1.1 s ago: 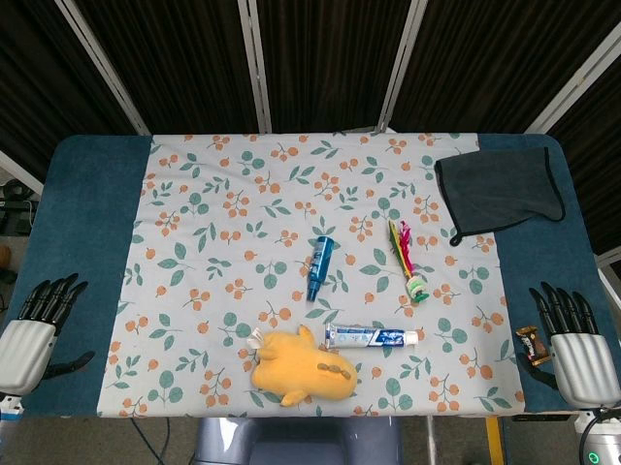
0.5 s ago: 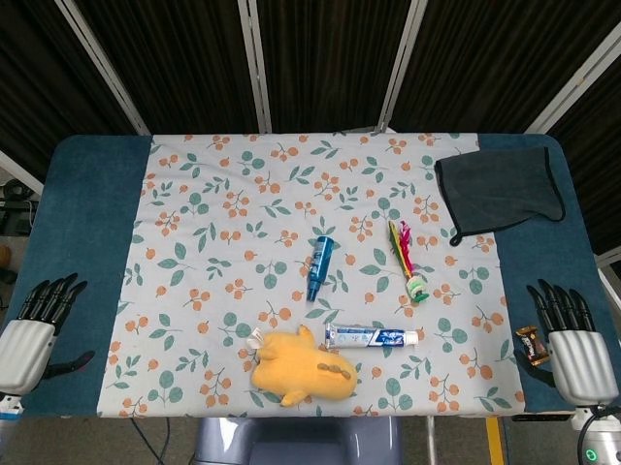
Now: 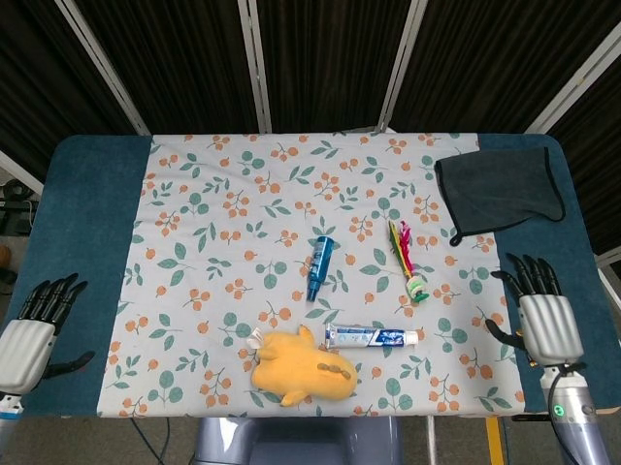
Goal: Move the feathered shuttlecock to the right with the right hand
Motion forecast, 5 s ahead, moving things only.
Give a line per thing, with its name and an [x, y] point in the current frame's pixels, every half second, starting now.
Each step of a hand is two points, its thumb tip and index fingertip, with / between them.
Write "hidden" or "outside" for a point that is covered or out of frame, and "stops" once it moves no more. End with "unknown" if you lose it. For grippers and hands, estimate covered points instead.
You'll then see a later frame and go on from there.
feathered shuttlecock: [408, 264] [408, 264] [408, 264] [408, 264] [408, 264] [408, 264] [407, 263] [404, 262] [405, 257] [414, 247] [431, 257]
right robot hand: [487, 320]/[491, 273] [441, 277]/[445, 242] [406, 259]/[414, 236] [395, 258]/[406, 243] [393, 259]/[404, 247] [393, 261]/[403, 252] [395, 261]/[402, 255] [395, 259]/[400, 256] [397, 256]/[402, 253] [406, 250]/[411, 245] [423, 261]/[430, 254]

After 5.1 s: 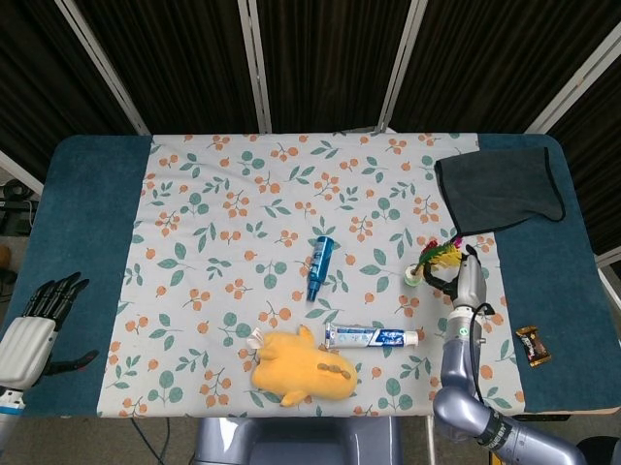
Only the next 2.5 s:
feathered shuttlecock: [435, 260] [440, 274] [446, 285] [450, 294] stops
right robot hand: [427, 264]/[434, 257] [432, 278]/[439, 270] [438, 288]/[446, 279] [443, 297]/[459, 281] [453, 302]/[489, 264] [493, 308]/[533, 255]

